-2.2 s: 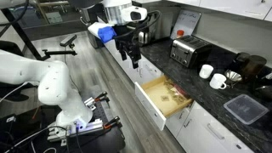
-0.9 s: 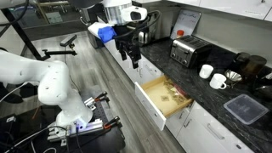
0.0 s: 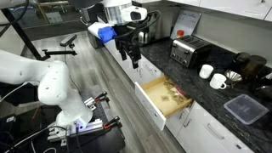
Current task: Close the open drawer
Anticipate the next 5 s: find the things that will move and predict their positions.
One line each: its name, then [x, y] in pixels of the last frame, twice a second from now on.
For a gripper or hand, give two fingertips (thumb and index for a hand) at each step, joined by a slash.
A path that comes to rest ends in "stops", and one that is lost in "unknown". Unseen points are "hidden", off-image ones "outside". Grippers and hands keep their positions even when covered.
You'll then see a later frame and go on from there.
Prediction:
white-fronted wooden drawer: [161, 100] [161, 100] [161, 100] [161, 100] [161, 100] [161, 100] [161, 100] [163, 99] [166, 98] [170, 96] [173, 95]
human hand: outside outside outside outside outside outside [3, 36]/[3, 41] [6, 30]/[7, 36] [7, 25]/[8, 33] [8, 24]/[11, 31] [9, 24]/[14, 29]
gripper: [137, 67]/[126, 60] [131, 88]/[122, 77] [132, 98]/[124, 88] [138, 103]/[131, 93] [137, 109]/[130, 99] [137, 111]/[131, 102] [143, 112]/[136, 104] [151, 110]/[144, 103] [157, 106]/[150, 99] [161, 103]/[154, 97] [166, 101]/[159, 94]

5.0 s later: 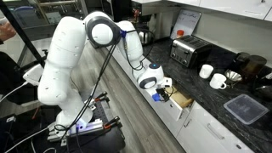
white-fronted wooden drawer: [173, 95] [175, 93] [177, 92] [178, 92] [178, 92] [180, 91] stops
human hand: [9, 24]/[14, 29] [15, 22]/[19, 29] [20, 20]/[24, 28] outside outside outside outside outside outside outside outside
gripper: [166, 101]/[159, 94] [170, 99]/[163, 93] [175, 99]/[167, 94] [176, 98]/[168, 93] [176, 98]/[168, 93] [179, 96]/[171, 91] [181, 95]/[173, 91] [181, 92]/[172, 88] [177, 87]/[169, 82] [175, 75]/[167, 70] [169, 70]/[161, 65]

